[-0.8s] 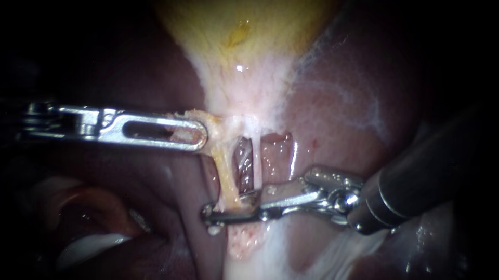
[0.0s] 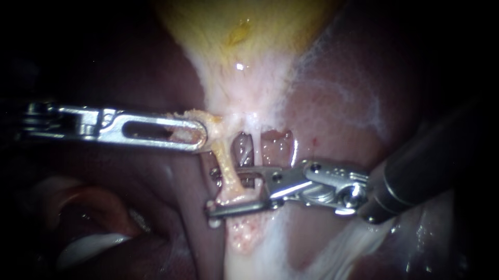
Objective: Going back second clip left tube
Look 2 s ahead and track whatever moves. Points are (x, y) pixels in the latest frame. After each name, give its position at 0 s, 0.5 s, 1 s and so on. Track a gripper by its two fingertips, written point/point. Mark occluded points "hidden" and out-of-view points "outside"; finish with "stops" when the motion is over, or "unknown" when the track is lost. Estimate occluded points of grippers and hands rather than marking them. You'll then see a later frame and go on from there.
yellowish tissue tube: (226, 170) (224, 171) (222, 171) (223, 171) (236, 172)
left gripper: (207, 137)/(204, 131) (206, 138)/(203, 133) (204, 138)/(202, 133) (207, 138)/(205, 133) (228, 135)/(225, 130)
right gripper: (213, 174)/(208, 213) (249, 166)/(249, 211) (266, 156)/(266, 202) (307, 131)/(309, 181) (308, 134)/(310, 184)

